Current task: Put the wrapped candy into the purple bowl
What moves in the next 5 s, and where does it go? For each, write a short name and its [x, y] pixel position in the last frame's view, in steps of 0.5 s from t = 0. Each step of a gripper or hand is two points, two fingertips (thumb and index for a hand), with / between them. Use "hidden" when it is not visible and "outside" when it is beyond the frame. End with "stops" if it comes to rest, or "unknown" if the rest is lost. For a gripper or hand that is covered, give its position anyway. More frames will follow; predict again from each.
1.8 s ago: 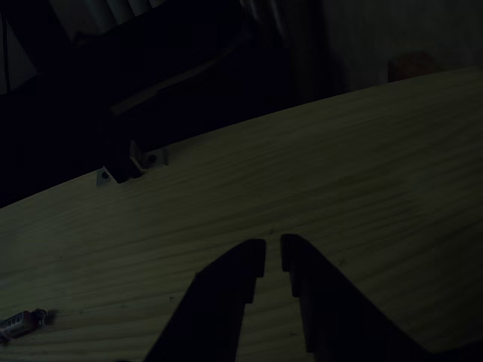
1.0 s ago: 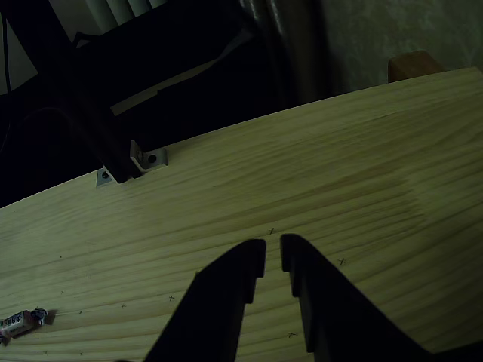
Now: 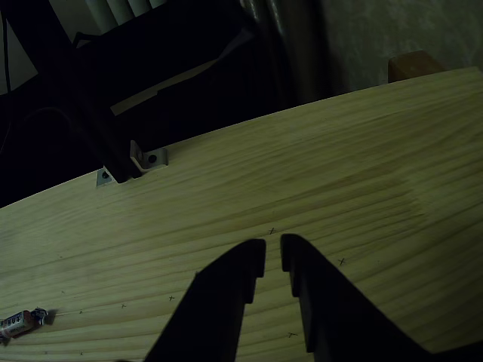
white wrapped candy: [18, 324] [18, 324] [18, 324] [18, 324] hidden hidden hidden [55, 317] [62, 312] [57, 311] [66, 310]
human hand: outside outside outside outside outside outside outside [66, 340]/[64, 306] [56, 336]/[55, 305] [24, 343]/[27, 311] outside

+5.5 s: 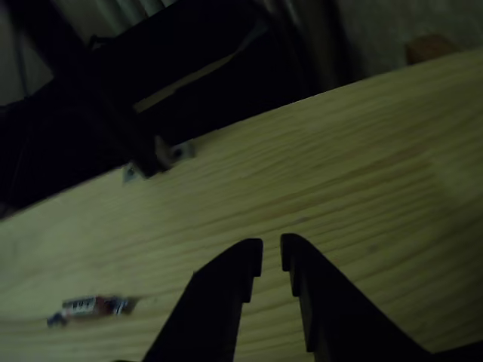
white wrapped candy: [86, 308] [88, 329] [89, 333] [79, 305] [39, 261] [39, 181] [105, 99] [156, 112] [174, 152] [192, 192] [215, 214]
black gripper: [258, 240]/[285, 235] [261, 240]/[285, 235] [263, 241]/[285, 235] [264, 241]/[285, 235] [265, 241]/[285, 235] [252, 239]/[285, 235] [216, 237]/[285, 235] [191, 237]/[285, 235] [186, 237]/[285, 235] [182, 237]/[285, 235] [193, 237]/[285, 235]

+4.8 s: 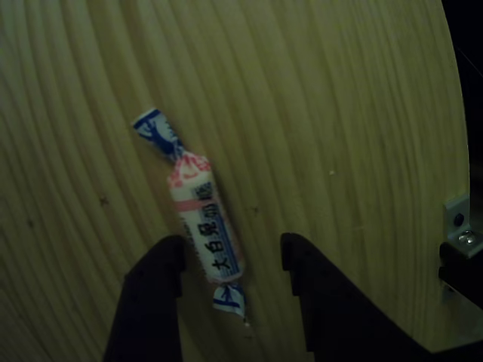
white wrapped candy: [202, 216] [235, 210] [254, 208] [254, 208] [254, 209] [254, 208] [254, 208] [227, 216] [115, 268] [2, 329] hidden
black gripper: [180, 237]/[285, 235] [213, 237]/[285, 235] [232, 238]/[285, 235] [232, 238]/[285, 235] [232, 238]/[285, 235] [232, 238]/[285, 235] [232, 238]/[285, 235] [241, 239]/[285, 235] [261, 241]/[285, 235] stops

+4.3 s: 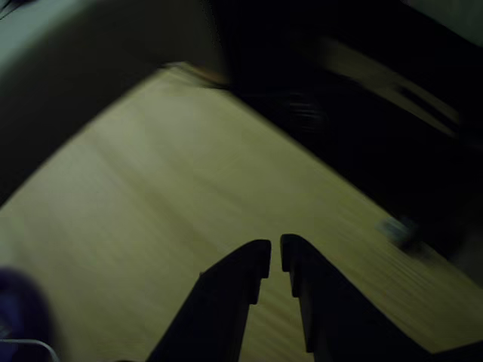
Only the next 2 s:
black gripper: [266, 241]/[285, 235] [265, 241]/[285, 235] [263, 241]/[285, 235] [260, 240]/[285, 235] [256, 240]/[285, 235]

